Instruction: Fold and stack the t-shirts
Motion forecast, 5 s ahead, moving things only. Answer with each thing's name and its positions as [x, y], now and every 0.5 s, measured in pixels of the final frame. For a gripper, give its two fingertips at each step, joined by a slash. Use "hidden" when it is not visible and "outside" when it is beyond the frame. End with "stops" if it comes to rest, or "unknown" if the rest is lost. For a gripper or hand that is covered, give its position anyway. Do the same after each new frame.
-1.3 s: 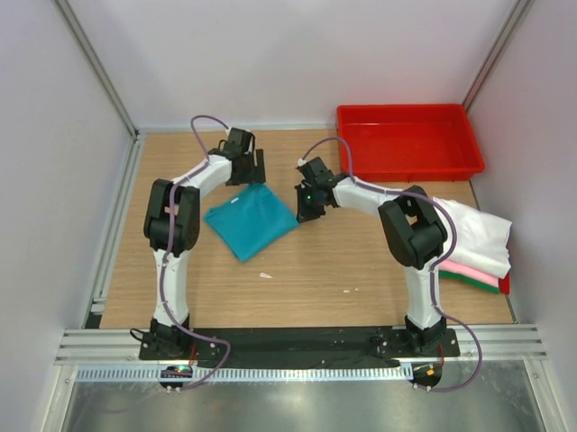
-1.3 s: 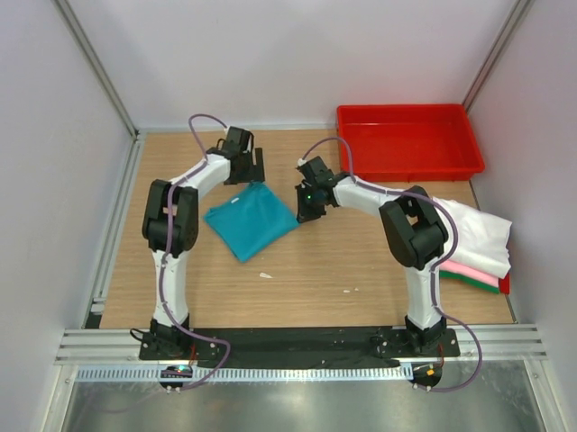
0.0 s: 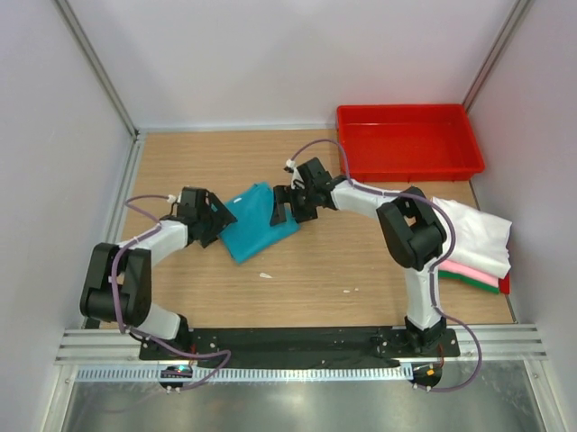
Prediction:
teal t-shirt: [254, 221] [256, 220] [258, 220] [261, 219] [261, 219] [278, 222] [347, 226] [408, 221] [440, 204] [437, 186] [449, 202]
robot's left gripper: [218, 237]/[235, 220] [230, 209]/[248, 199] [205, 195]/[231, 182] [199, 220]/[226, 206] [198, 222]/[226, 208] [201, 221]/[228, 206] [205, 222]/[232, 209] [207, 227]/[234, 215] [212, 231]/[238, 219] stops
robot's right gripper: [272, 224]/[293, 222] [275, 237]/[299, 236] [285, 213]/[312, 217] [285, 212]/[306, 216] [285, 213]/[295, 216] [310, 214]/[310, 214] [397, 202]/[398, 202] [434, 187]/[434, 187] [465, 173]/[465, 173] [456, 154]/[456, 154] [465, 171]/[465, 171]

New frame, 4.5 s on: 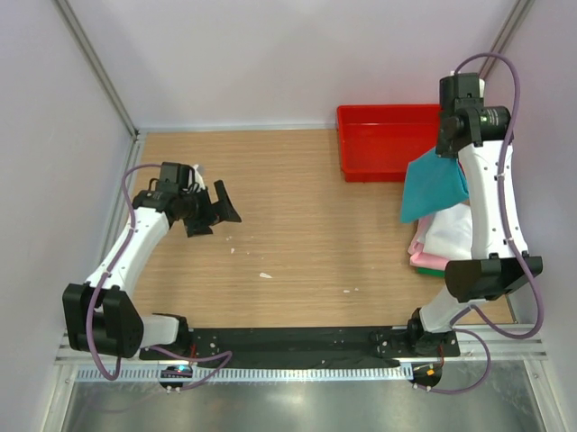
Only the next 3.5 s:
teal t-shirt: [436, 185] [450, 203] [453, 211] [462, 215] [466, 225] stops
robot's left gripper: [214, 231]/[240, 219] [215, 231]/[241, 219] [215, 232]/[241, 220] [213, 232]/[239, 221] [210, 229]/[238, 217] [199, 202]/[228, 190] [157, 211]/[189, 199] [158, 251]/[187, 233]
robot's right gripper: [456, 155]/[456, 155] [465, 171]/[466, 172] [480, 183]/[480, 183] [498, 200]/[499, 200] [491, 184]/[528, 177] [438, 166]/[475, 178] [416, 183]/[447, 197] [405, 218]/[431, 235]

